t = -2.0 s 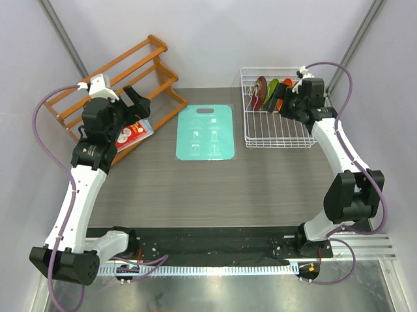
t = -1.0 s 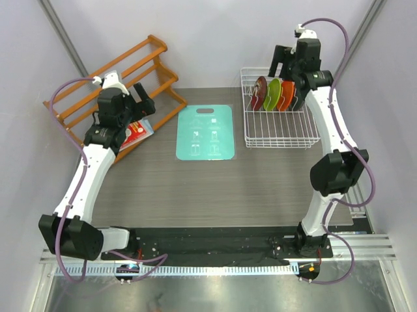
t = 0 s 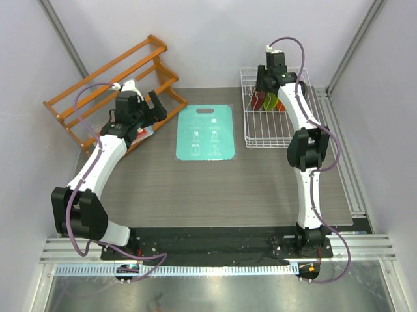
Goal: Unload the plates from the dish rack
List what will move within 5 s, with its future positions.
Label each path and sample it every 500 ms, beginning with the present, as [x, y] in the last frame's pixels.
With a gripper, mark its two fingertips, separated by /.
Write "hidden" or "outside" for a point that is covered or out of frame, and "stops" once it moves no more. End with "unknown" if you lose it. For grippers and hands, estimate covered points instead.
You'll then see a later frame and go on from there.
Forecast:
red floral plate: [259, 94] [259, 94] [259, 94] hidden [235, 100] [220, 116] [213, 122] [210, 128] [200, 145] [194, 166] [190, 177]
robot's left gripper: [145, 119]/[166, 111] [145, 122]/[165, 114] [143, 122]/[164, 115] [148, 124]/[168, 117] [173, 123]/[186, 116] [188, 129]/[195, 123] [198, 125]/[200, 124] [199, 128]/[199, 128] [186, 143]/[186, 143] [182, 171]/[183, 170] [177, 180]/[178, 180]
robot's right gripper: [259, 89]/[269, 89] [263, 92]/[266, 92] [261, 91]/[263, 91] [273, 74]/[276, 74] [244, 103]/[246, 103] [230, 119]/[231, 120] [223, 121]/[224, 122] [221, 127]/[223, 128] [223, 128]/[230, 131] [241, 124]/[249, 127] [250, 123]/[259, 127]

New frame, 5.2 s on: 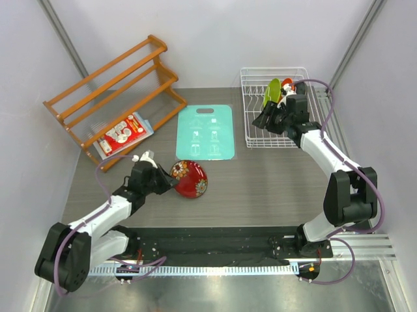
lime green plate: [272, 95] [272, 95] [272, 95] [272, 95] [272, 95] [275, 86] [269, 88] [250, 109] [254, 107] [255, 103] [249, 104]
robot's left gripper: [177, 182]/[177, 181] [171, 192]/[175, 190] [162, 192]/[179, 183] [161, 163]/[180, 157] [183, 134]/[201, 130] [209, 110]/[223, 106] [230, 93]/[237, 87] [240, 99]/[245, 93] [238, 99]/[245, 95] [232, 107]/[241, 101] [238, 102]/[240, 101]
robot's right gripper: [254, 123]/[264, 126] [266, 124]/[277, 127] [271, 111]/[284, 114] [275, 89]/[285, 91] [279, 93]/[280, 93] [281, 90]/[283, 90] [278, 82]/[279, 83] [255, 113]/[256, 113] [262, 107]/[263, 107] [264, 103]/[266, 103] [256, 106]/[257, 107]

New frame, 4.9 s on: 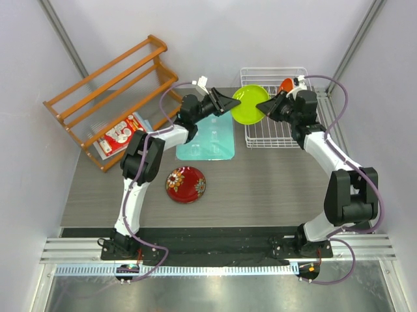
lime green plate: [250, 105] [241, 115] [218, 138] [191, 161] [181, 176] [183, 181] [186, 183] stops
robot's left gripper: [238, 103]/[240, 101] [235, 108]/[235, 108] [204, 128]/[205, 128] [174, 160]/[175, 160] [169, 174]/[170, 173] [166, 182]/[171, 180] [158, 181]/[177, 174] [181, 143]/[200, 140] [197, 133]/[216, 132] [218, 107]/[236, 106] [227, 108]/[244, 106]
robot's right gripper: [258, 106]/[259, 107] [250, 106]/[257, 112] [268, 103]/[281, 110] [280, 100]/[294, 107] [280, 102]/[294, 109] [281, 103]/[296, 110] [287, 95]/[303, 101] [287, 89]/[298, 93] [290, 90]/[295, 91] [293, 90]/[294, 90] [295, 83]/[296, 83]

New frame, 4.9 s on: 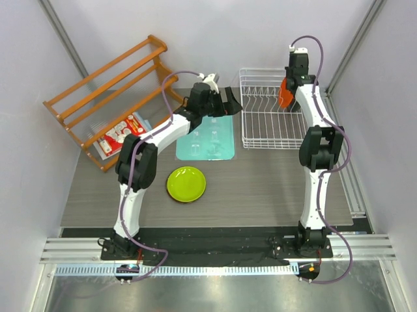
orange plate: [286, 92] [285, 88] [260, 109] [249, 115] [247, 112] [238, 120] [208, 147] [188, 165] [183, 178] [186, 183] [186, 183]
robot's left gripper: [225, 109]/[242, 108] [237, 98]/[252, 96] [237, 111]/[251, 108] [235, 113]/[249, 110] [236, 114]/[242, 113] [233, 115]/[234, 115] [196, 142]/[197, 142] [177, 167]/[178, 167] [173, 180]/[174, 179] [165, 187]/[178, 182] [162, 170]/[182, 165]
robot's right gripper: [293, 86]/[295, 86] [296, 82]/[297, 82] [267, 107]/[268, 108] [260, 116]/[261, 116] [259, 112]/[260, 113] [254, 110]/[260, 115] [272, 100]/[286, 106] [282, 101]/[301, 108] [289, 99]/[309, 107] [296, 100]/[317, 107] [299, 91]/[319, 97]

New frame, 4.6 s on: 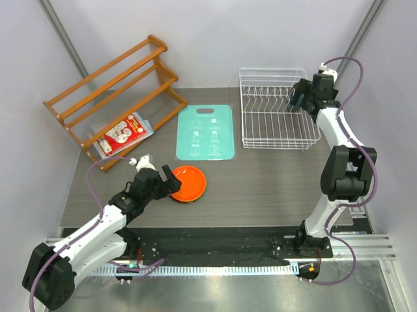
dark teal plate: [297, 97] [297, 97] [297, 97] [297, 97] [297, 98] [299, 95] [302, 92] [281, 94] [262, 103] [252, 105] [240, 112]
robot's left gripper: [161, 188]/[179, 182] [165, 162]/[186, 158] [191, 138]/[211, 137] [214, 114]/[233, 114] [227, 106]/[244, 106] [229, 110]/[245, 109] [229, 110]/[246, 109] [231, 114]/[246, 112] [233, 113]/[247, 111] [239, 106]/[248, 104] [241, 105]/[242, 105]
robot's right gripper: [297, 100]/[318, 108] [299, 91]/[316, 95] [299, 94]/[306, 96] [301, 96]/[305, 97] [301, 96]/[303, 96] [303, 92]/[306, 92] [308, 89]/[311, 89] [288, 94]/[291, 95] [267, 107]/[268, 108] [258, 107]/[258, 108] [254, 108]/[255, 111]

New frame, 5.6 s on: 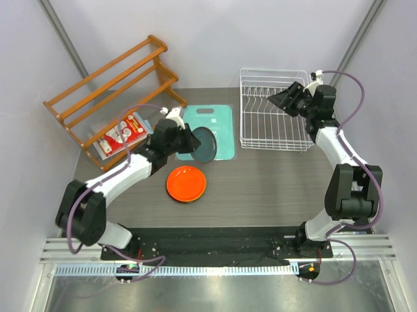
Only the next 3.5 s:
dark teal plate: [203, 145] [187, 170] [183, 180] [185, 181] stops
robot's left gripper: [197, 142]/[200, 142] [179, 169]/[182, 168] [177, 177]/[179, 177] [179, 177]/[183, 176] [167, 182]/[185, 177] [155, 165]/[177, 162] [142, 149]/[167, 146] [141, 149]/[165, 146]
robot's right gripper: [269, 98]/[276, 103] [273, 102]/[280, 107] [272, 106]/[279, 110] [272, 108]/[280, 113] [275, 114]/[284, 119] [278, 113]/[295, 119] [269, 138]/[291, 140] [270, 141]/[293, 143]

